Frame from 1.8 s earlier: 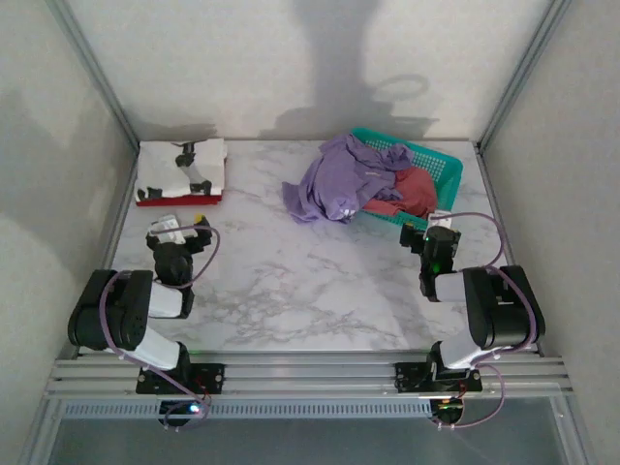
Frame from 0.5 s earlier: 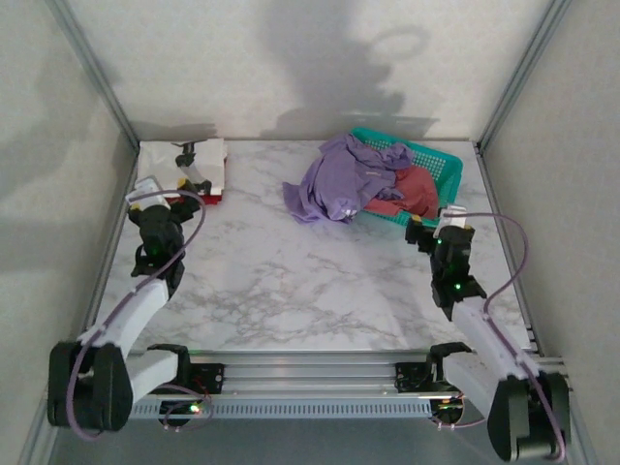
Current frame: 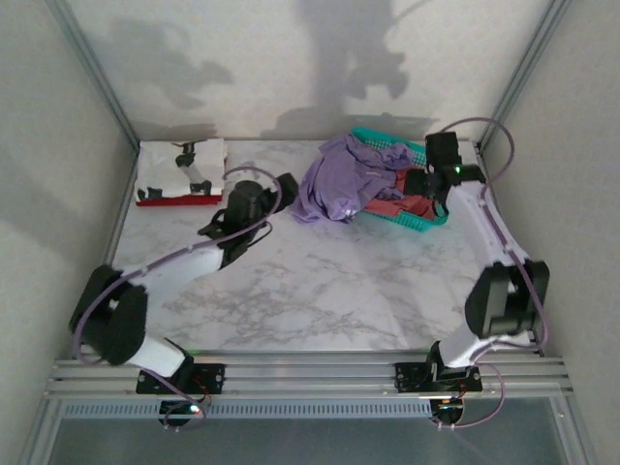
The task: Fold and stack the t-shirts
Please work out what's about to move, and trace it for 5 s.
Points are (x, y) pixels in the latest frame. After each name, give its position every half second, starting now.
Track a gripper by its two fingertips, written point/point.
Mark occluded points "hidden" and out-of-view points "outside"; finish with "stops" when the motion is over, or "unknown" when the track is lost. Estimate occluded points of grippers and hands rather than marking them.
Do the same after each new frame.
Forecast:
purple t-shirt with lettering: (334, 181) (336, 180) (355, 175) (387, 174) (407, 175) (416, 175) stops
crumpled purple t-shirt: (384, 167) (384, 167) (400, 171) (424, 179) (438, 183) (445, 185) (446, 185) (447, 187) stops
coral red t-shirt: (397, 190) (398, 191) (410, 200) (427, 211) (437, 215) stops
teal plastic basket: (400, 178) (401, 178) (420, 186) (443, 199) (454, 208) (458, 212) stops
robot's left gripper: (261, 192)/(289, 178) (315, 203)/(338, 189) (346, 189)/(367, 176) (382, 182)/(404, 172) (401, 186)/(415, 174) (403, 186)/(416, 174) (372, 176)/(390, 166) (359, 178)/(381, 172) (352, 195)/(378, 192) (348, 195)/(374, 192) (339, 195)/(365, 191)
robot's right gripper: (414, 186)/(442, 189) (413, 186)/(415, 186) (427, 228)/(428, 229) (432, 249)/(435, 250) (429, 242)/(437, 246) (421, 233)/(432, 241) (419, 216)/(431, 225) (430, 205)/(446, 217) (426, 204)/(438, 211) (436, 183)/(446, 187) (423, 163)/(439, 172)

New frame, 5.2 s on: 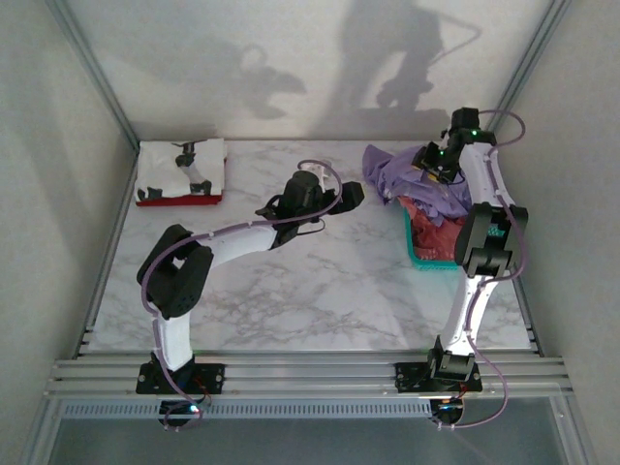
purple t-shirt with lettering: (415, 176) (419, 175) (391, 189) (341, 213) (292, 237) (272, 247) (272, 246) (272, 245) (275, 244) (278, 238) (243, 243)
robot's left gripper: (336, 195)/(361, 190) (328, 201)/(353, 196) (295, 189)/(322, 182) (244, 200)/(271, 191) (204, 236)/(231, 224) (209, 254)/(236, 241) (262, 248)/(295, 246) (290, 241)/(314, 244) (297, 250)/(297, 250) (338, 197)/(338, 197) (213, 201)/(213, 201)
robot's right gripper: (417, 167)/(429, 175) (429, 152)/(430, 152) (439, 93)/(440, 93) (381, 98)/(382, 99) (274, 173)/(292, 171) (309, 179)/(331, 178) (372, 172)/(393, 177) (363, 183)/(384, 187) (364, 187)/(384, 191) (382, 182)/(402, 189) (372, 184)/(391, 192)

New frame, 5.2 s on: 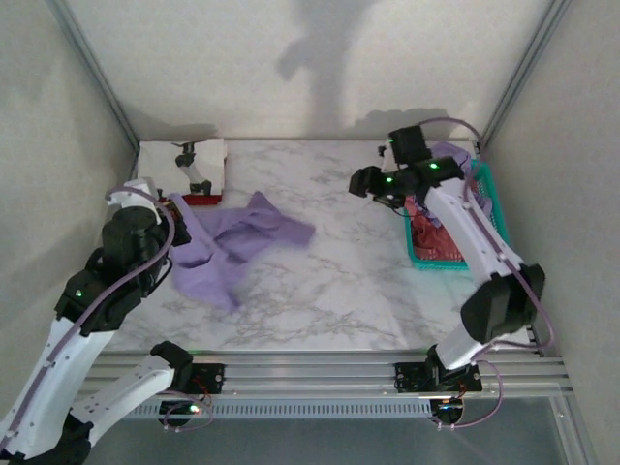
purple t-shirt with lettering: (229, 245) (198, 264) (197, 264) (197, 264) (202, 262) (228, 254) (261, 256) (275, 267) (281, 263) (282, 258) (284, 255)
robot's left gripper: (174, 204)/(174, 204) (190, 220)/(190, 220) (167, 221)/(167, 221) (164, 222)/(164, 222) (164, 223)/(164, 223) (165, 198)/(165, 198) (178, 229)/(178, 229) (195, 235)/(195, 235) (205, 232)/(205, 232) (209, 227)/(209, 227) (201, 211)/(219, 202)
robot's right gripper: (353, 191)/(372, 198) (294, 229)/(313, 232) (253, 284)/(271, 283) (241, 292)/(255, 290) (251, 292)/(252, 291) (352, 209)/(353, 209) (392, 286)/(393, 286) (399, 277)/(399, 277) (410, 260)/(410, 260) (403, 252)/(404, 252) (399, 236)/(399, 236)

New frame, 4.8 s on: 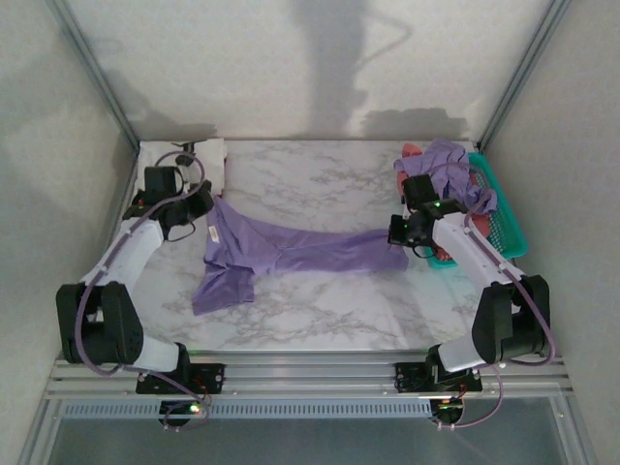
purple t-shirt with lettering: (283, 253) (285, 258) (285, 258) (287, 258) (287, 258) (287, 258) (287, 258) (287, 259) (289, 263) stops
robot's left gripper: (202, 204)/(209, 201) (229, 223)/(247, 218) (250, 252)/(263, 249) (223, 262)/(239, 257) (252, 247)/(269, 248) (269, 250)/(283, 255) (274, 254)/(278, 256) (264, 252)/(264, 252) (178, 208)/(178, 208) (190, 234)/(190, 234) (192, 235)/(192, 235)
robot's right gripper: (399, 238)/(399, 239) (399, 236)/(399, 236) (399, 237)/(399, 237) (401, 237)/(402, 237) (402, 237)/(402, 237) (401, 237)/(401, 237) (401, 236)/(401, 236) (401, 236)/(401, 236) (380, 275)/(383, 275) (374, 295)/(387, 297) (368, 314)/(380, 317)

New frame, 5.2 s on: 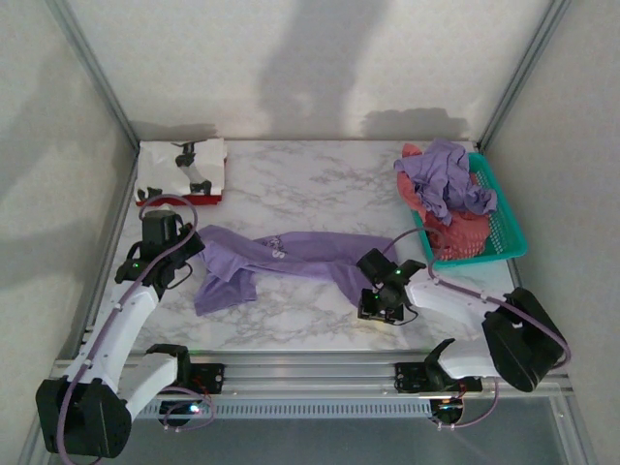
purple t-shirt with lettering: (290, 265) (290, 265) (280, 242) (270, 218) (263, 206) (261, 218) (267, 233) (288, 247) (296, 241) (297, 233) (297, 233)
robot's left gripper: (191, 235)/(191, 235) (192, 235)/(192, 235) (178, 171)/(178, 171) (141, 108)/(141, 108) (107, 73)/(107, 73) (83, 106)/(83, 106) (72, 107)/(72, 107) (195, 132)/(195, 132) (235, 135)/(235, 135) (212, 124)/(235, 115) (187, 196)/(214, 186)
robot's right gripper: (365, 316)/(376, 318) (377, 310)/(377, 310) (393, 230)/(394, 230) (418, 162)/(419, 162) (434, 155)/(435, 155) (457, 179)/(458, 179) (453, 178)/(454, 178) (392, 168)/(393, 168) (371, 167)/(373, 167) (373, 163)/(395, 162) (403, 246)/(426, 250)

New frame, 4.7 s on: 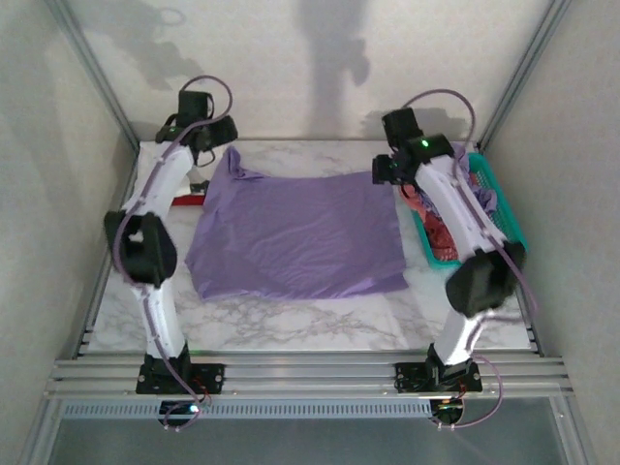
robot's left gripper: (206, 137)/(230, 129) (185, 220)/(211, 210) (188, 269)/(210, 258) (190, 271)/(212, 260) (191, 272)/(213, 261) (193, 274)/(215, 264) (192, 275)/(210, 266) (199, 296)/(213, 288) (198, 294)/(208, 287) (206, 295)/(206, 294) (195, 272)/(195, 272)
robot's right gripper: (382, 176)/(406, 176) (405, 277)/(426, 281) (404, 293)/(417, 298) (400, 282)/(413, 285) (398, 285)/(409, 287) (401, 287)/(401, 287) (405, 283)/(405, 283) (403, 283)/(403, 283) (401, 285)/(401, 285) (403, 282)/(404, 282) (410, 287)/(411, 287)

